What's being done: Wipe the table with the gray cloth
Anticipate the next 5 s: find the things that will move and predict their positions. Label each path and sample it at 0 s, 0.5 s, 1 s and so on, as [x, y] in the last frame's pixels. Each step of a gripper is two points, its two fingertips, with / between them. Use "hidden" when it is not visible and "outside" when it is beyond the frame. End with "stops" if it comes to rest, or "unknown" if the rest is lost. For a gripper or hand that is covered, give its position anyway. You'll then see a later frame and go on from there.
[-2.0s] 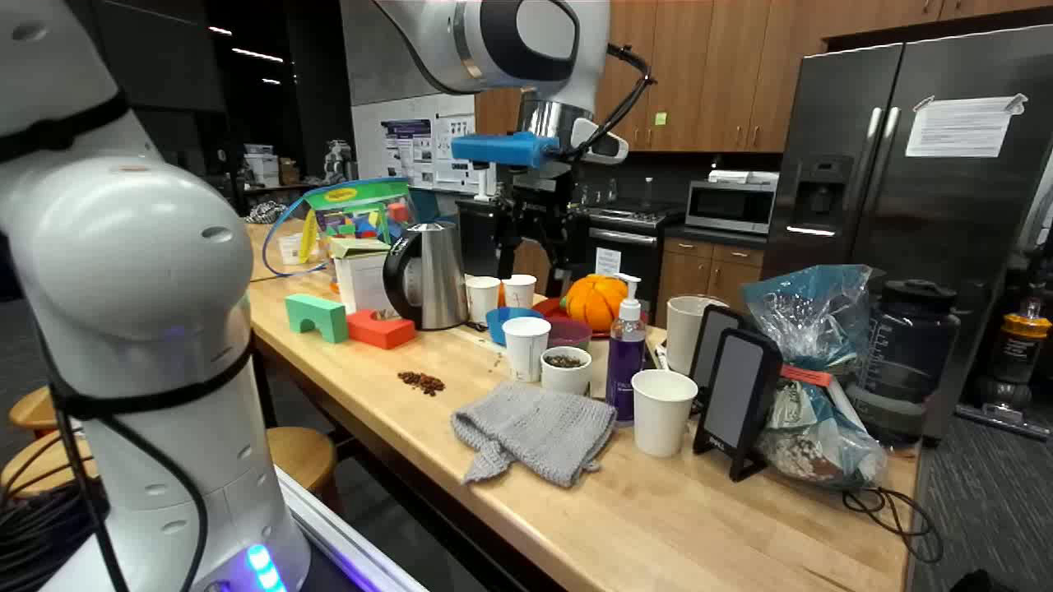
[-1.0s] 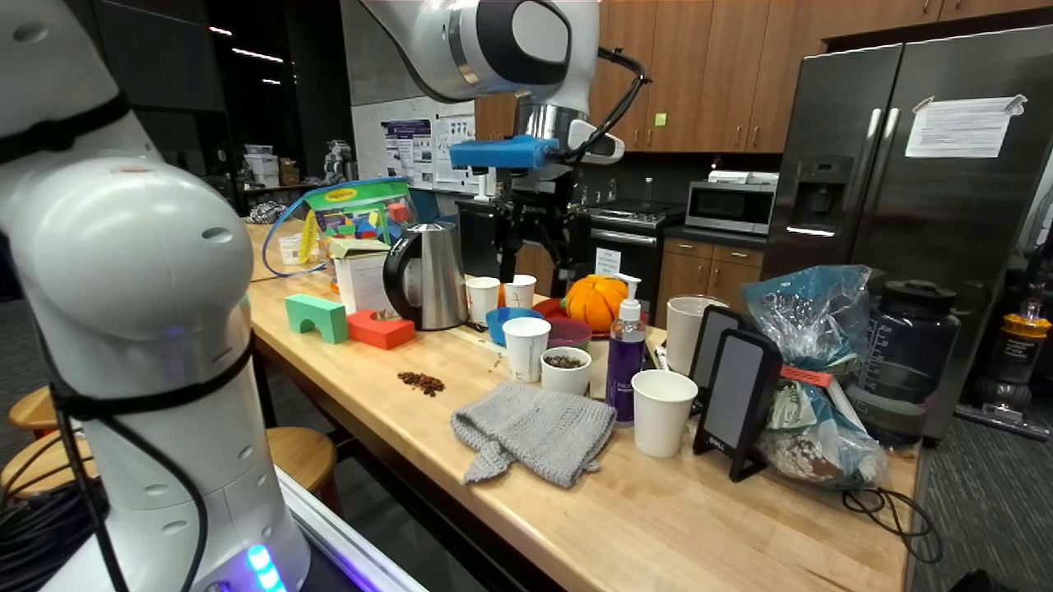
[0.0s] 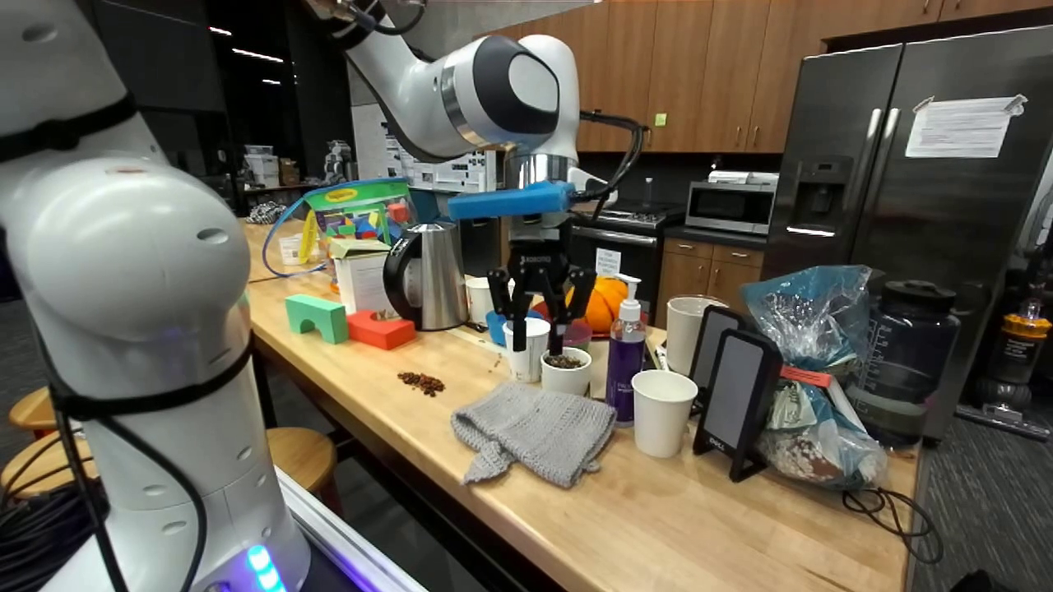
gripper: [557, 355]/[522, 351] [530, 378]/[529, 377] [548, 379]/[523, 376] [569, 371]/[515, 364] [575, 352]/[525, 343] [560, 369]/[515, 357] [565, 398]/[515, 382] [573, 424]/[518, 407] [572, 439]/[519, 422] [558, 434]/[535, 427] [550, 431]/[542, 429]

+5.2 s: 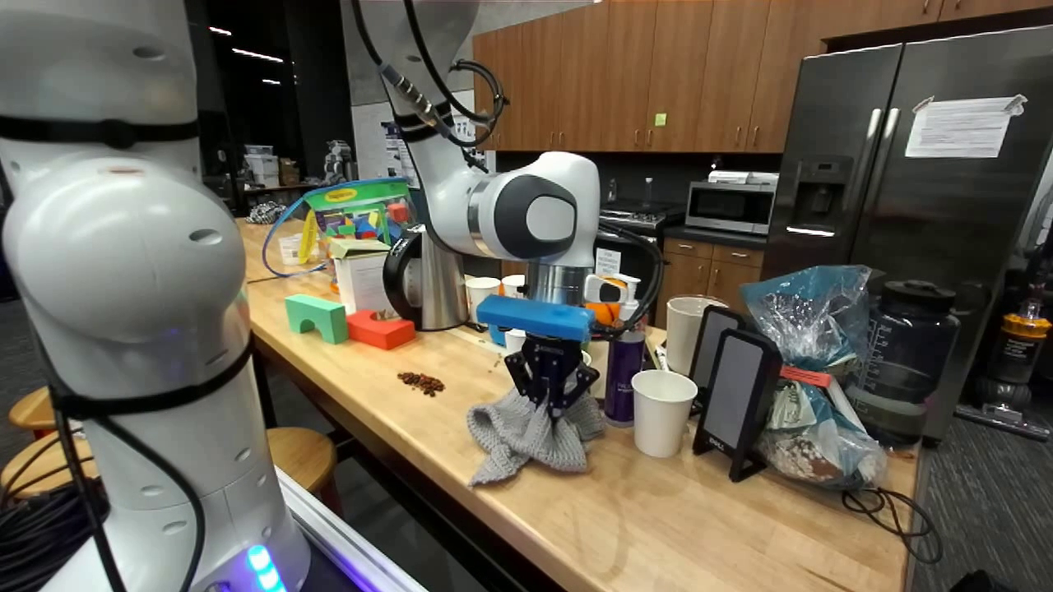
gray cloth: [533, 431] [529, 426] [524, 420] [500, 404] [474, 385] [449, 368] [441, 361] [437, 358] [438, 358] [445, 361] [451, 364]
gripper: [549, 431]/[542, 429] [545, 429]/[537, 427] [538, 421]/[531, 419] [534, 417]/[527, 415] [490, 391]/[485, 388] [461, 371]/[458, 367] [453, 365]/[451, 360] [448, 362]/[445, 357] [449, 362]/[446, 358] [453, 365]/[450, 362] [464, 371]/[461, 368]

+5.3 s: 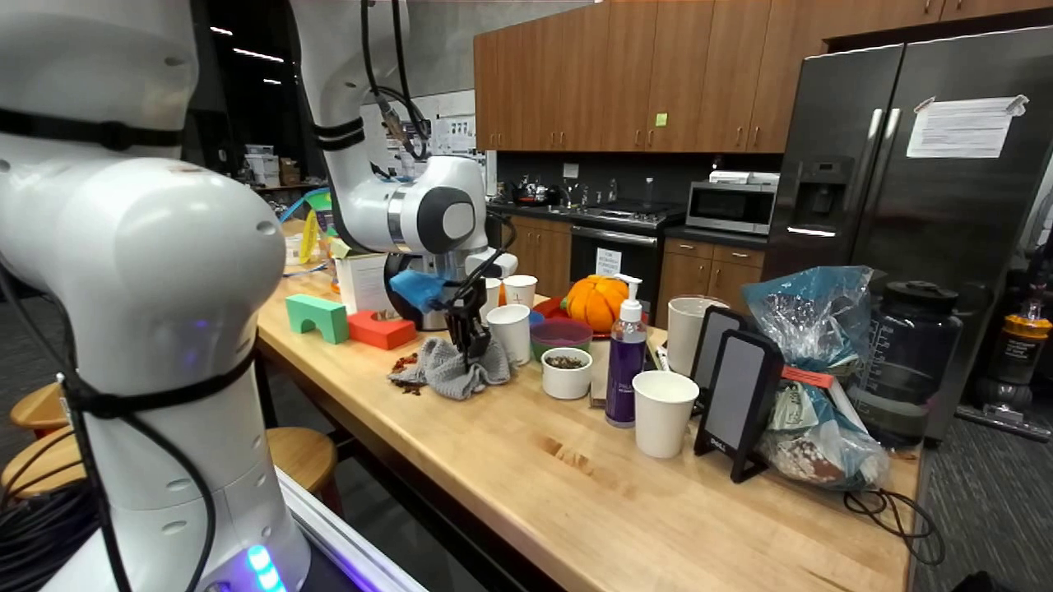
gray cloth: [456, 367] [471, 374] [484, 380] [492, 385] [491, 385] [485, 378] [459, 368] [441, 360] [435, 355] [441, 356] [453, 359]
white paper cup: [510, 335] [515, 337] [525, 340] [537, 344] [538, 344] [534, 342] [520, 342] [510, 345] [508, 345] [511, 345] [517, 345]
gripper: [472, 374]/[469, 372] [488, 382]/[486, 379] [496, 390]/[495, 386] [503, 396]/[502, 392] [505, 397]/[504, 393] [499, 388]/[497, 385] [476, 377]/[474, 374] [451, 365]/[448, 364] [448, 363]/[445, 361] [455, 364]/[453, 362] [466, 366]/[465, 363]

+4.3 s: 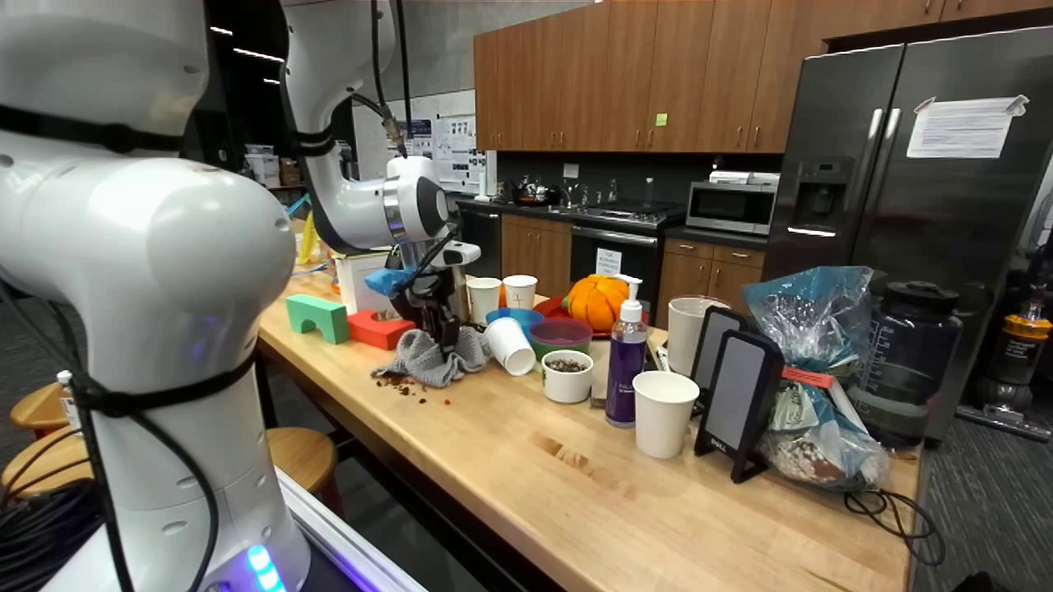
gray cloth: [436, 355] [447, 357] [461, 361] [476, 366] [488, 371] [484, 370] [474, 366] [452, 357] [440, 350] [440, 350] [455, 354]
white paper cup: [508, 345] [513, 345] [522, 345] [534, 347] [547, 350] [544, 348] [537, 346] [520, 344] [512, 345] [510, 345] [522, 348]
gripper: [450, 363]/[448, 362] [462, 365]/[460, 363] [473, 368]/[472, 364] [486, 375]/[486, 370] [499, 384]/[499, 379] [500, 385]/[500, 380] [483, 374]/[482, 370] [466, 365]/[463, 363] [451, 356]/[447, 356] [453, 356]/[450, 356] [470, 361]/[467, 359]

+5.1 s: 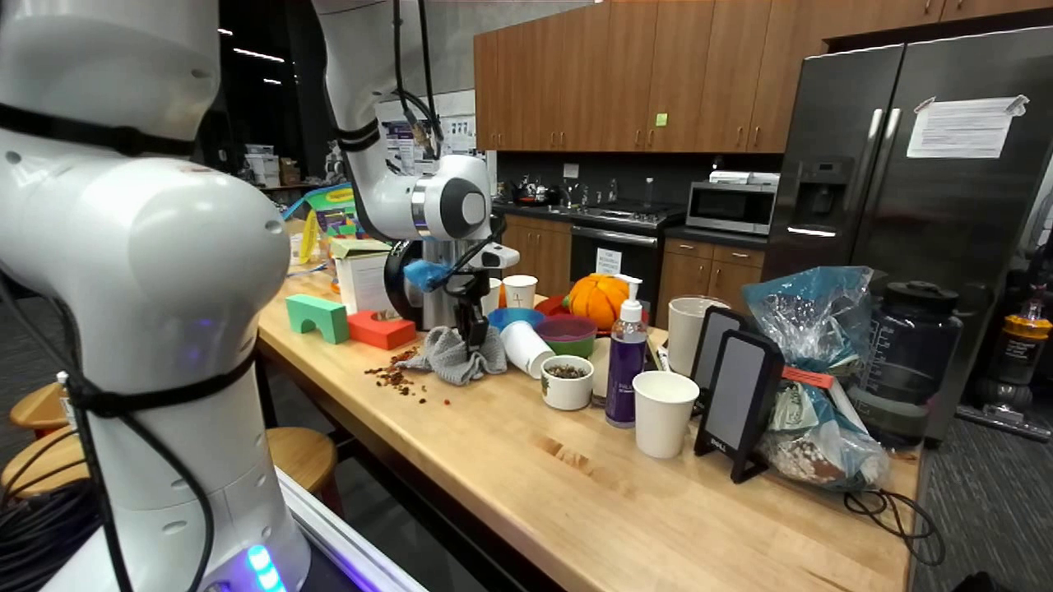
gray cloth: [459, 355] [472, 361] [484, 367] [486, 368] [473, 362] [454, 353] [440, 344] [447, 344] [461, 347] [475, 352] [482, 357]
white paper cup: [526, 349] [539, 352] [558, 357] stops
gripper: [474, 363]/[472, 361] [486, 369]/[485, 366] [496, 377]/[495, 373] [496, 378]/[495, 374] [482, 372]/[480, 368] [467, 361]/[464, 359] [450, 351]/[446, 350] [453, 350]/[450, 349] [475, 355]/[472, 353] [486, 360]/[484, 357] [491, 365]/[490, 361]

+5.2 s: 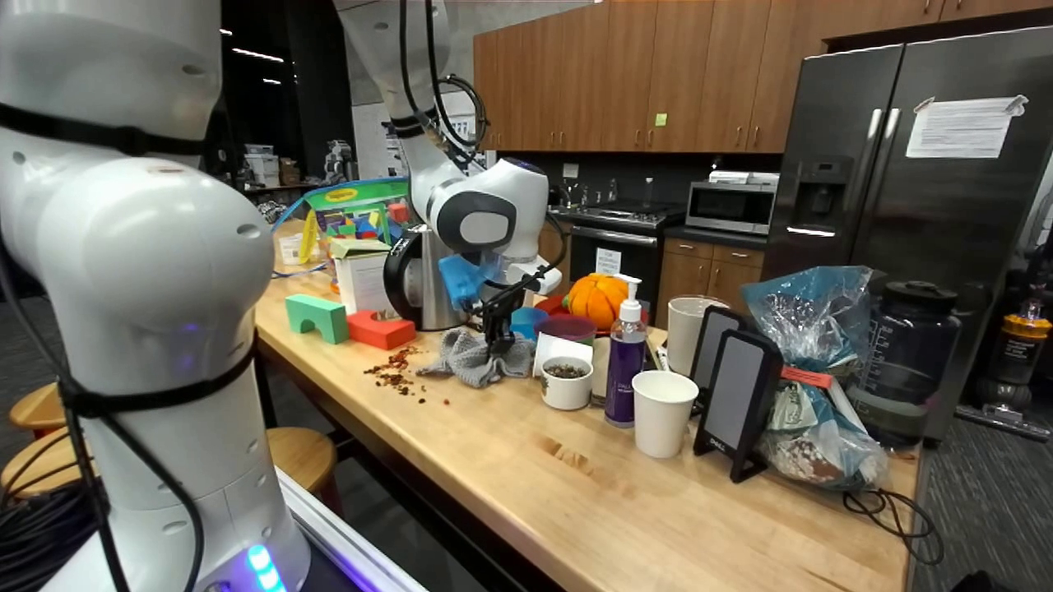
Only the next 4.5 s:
gray cloth: [484, 359] [469, 352] [454, 346] [443, 341] [447, 344] stops
gripper: [491, 365]/[489, 361] [484, 362]/[482, 359] [467, 353]/[464, 351] [454, 347]/[451, 346] [459, 349]/[453, 346] [471, 358]/[453, 346] [473, 343]/[450, 327] [463, 313]/[441, 299] [459, 293]/[438, 281] [460, 290]/[440, 277]

